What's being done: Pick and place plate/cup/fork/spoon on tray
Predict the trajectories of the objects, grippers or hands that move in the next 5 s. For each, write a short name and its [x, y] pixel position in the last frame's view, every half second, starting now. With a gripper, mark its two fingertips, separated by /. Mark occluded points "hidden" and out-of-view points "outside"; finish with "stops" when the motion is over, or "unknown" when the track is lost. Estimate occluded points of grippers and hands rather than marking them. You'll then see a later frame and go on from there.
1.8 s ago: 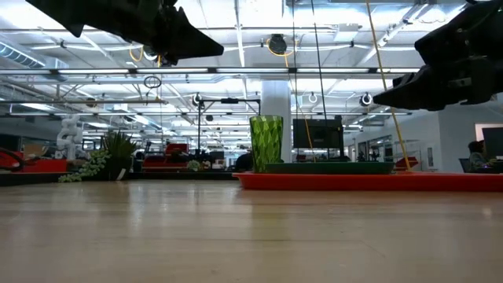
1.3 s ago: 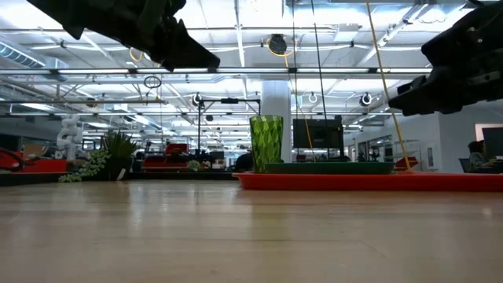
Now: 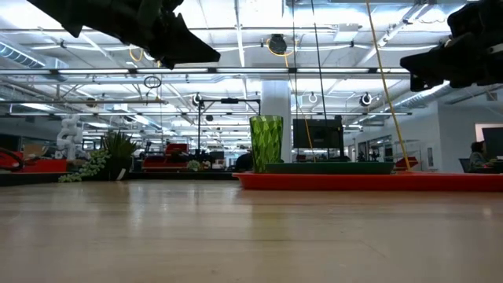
robot's left gripper: [219, 56]/[219, 56] [221, 51]/[221, 51] [222, 42]/[222, 41] [184, 45]/[184, 45] [152, 70]/[152, 70] [144, 70]/[144, 70] [131, 50]/[131, 50] [117, 37]/[117, 37] [112, 45]/[112, 45] [114, 62]/[114, 61] [118, 65]/[118, 65]

